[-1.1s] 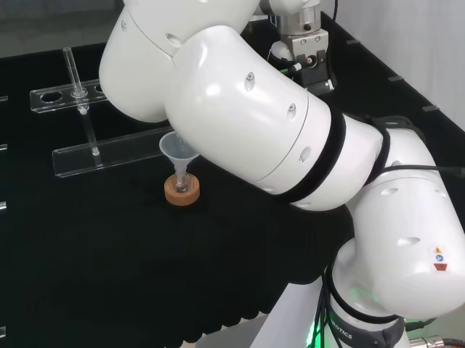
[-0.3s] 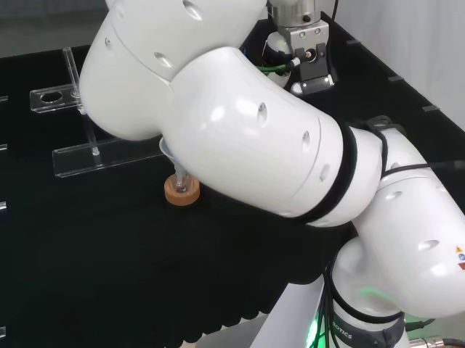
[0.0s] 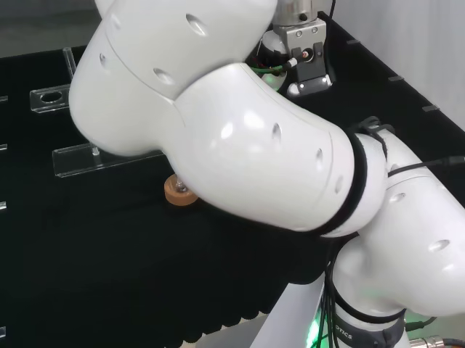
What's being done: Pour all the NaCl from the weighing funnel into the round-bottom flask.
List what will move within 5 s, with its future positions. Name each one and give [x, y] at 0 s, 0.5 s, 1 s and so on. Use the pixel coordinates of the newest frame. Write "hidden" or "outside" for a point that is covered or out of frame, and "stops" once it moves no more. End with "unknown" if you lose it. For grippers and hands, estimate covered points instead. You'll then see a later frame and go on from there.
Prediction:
robot's hand: [263, 82] [249, 88] [234, 100] [229, 115] [229, 122] [225, 127] [221, 126] [220, 123] [220, 120] stops

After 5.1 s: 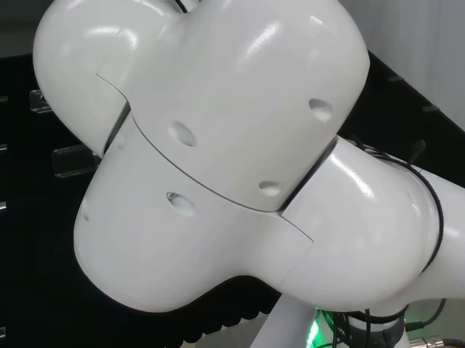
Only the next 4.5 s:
robot's hand: [221, 115] [221, 114] [217, 112] [214, 110] [212, 108] [209, 106] [208, 105] [210, 102] [214, 92] [222, 82]

